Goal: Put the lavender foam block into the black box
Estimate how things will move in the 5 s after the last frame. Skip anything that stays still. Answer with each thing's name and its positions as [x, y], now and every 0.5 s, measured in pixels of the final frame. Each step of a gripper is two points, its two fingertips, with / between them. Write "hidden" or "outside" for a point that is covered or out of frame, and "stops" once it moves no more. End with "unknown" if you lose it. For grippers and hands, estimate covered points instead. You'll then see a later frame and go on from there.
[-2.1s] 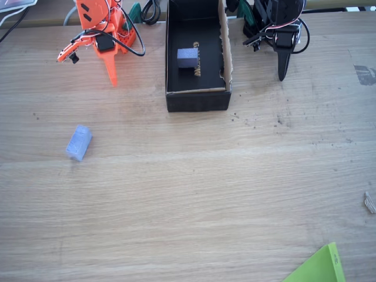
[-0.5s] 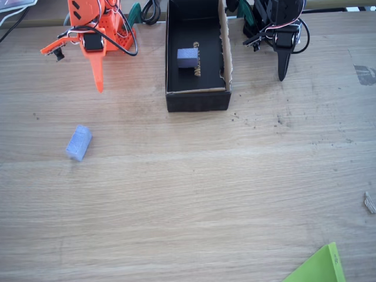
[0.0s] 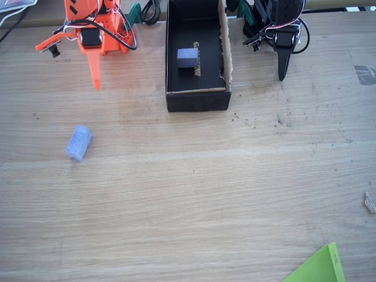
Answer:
left gripper: [98, 90]/[98, 88] [93, 116]/[94, 113] [94, 115]/[96, 113] [92, 110]/[93, 108] [85, 112]/[87, 110] [81, 115]/[83, 112] [78, 113]/[81, 111] [77, 106]/[79, 104] [81, 96]/[81, 94] [80, 95]/[79, 93] [75, 99]/[74, 97]

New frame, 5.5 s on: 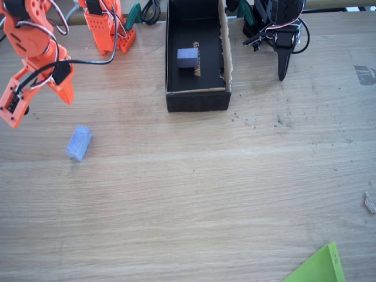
lavender foam block: [79, 143] [79, 143] [79, 143] [79, 143] [79, 143] [79, 143] [79, 143] [78, 143] [77, 142] [76, 142] [69, 126]
left gripper: [70, 104]/[69, 102] [66, 111]/[65, 109] [64, 118]/[61, 115] [72, 125]/[62, 115] [81, 132]/[63, 115] [82, 145]/[63, 123] [85, 157]/[66, 133] [85, 152]/[67, 133] [85, 144]/[69, 131] [84, 136]/[70, 129] [78, 119]/[64, 113]

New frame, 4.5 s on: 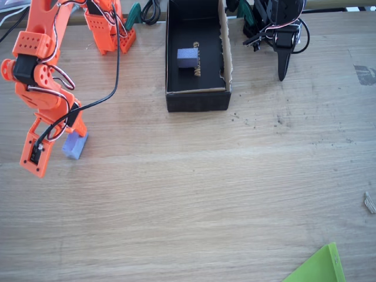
lavender foam block: [76, 142] [69, 126] [63, 71] [133, 51] [193, 30] [199, 51] [205, 72] [207, 80] stops
left gripper: [84, 136]/[70, 129] [78, 119]/[64, 113] [76, 68]/[64, 57] [138, 46]/[129, 39] [181, 27]/[189, 14] [176, 26]/[182, 16] [171, 25]/[175, 17] [105, 56]/[106, 51] [81, 91]/[82, 88] [101, 105]/[102, 102] [103, 99]/[103, 96]

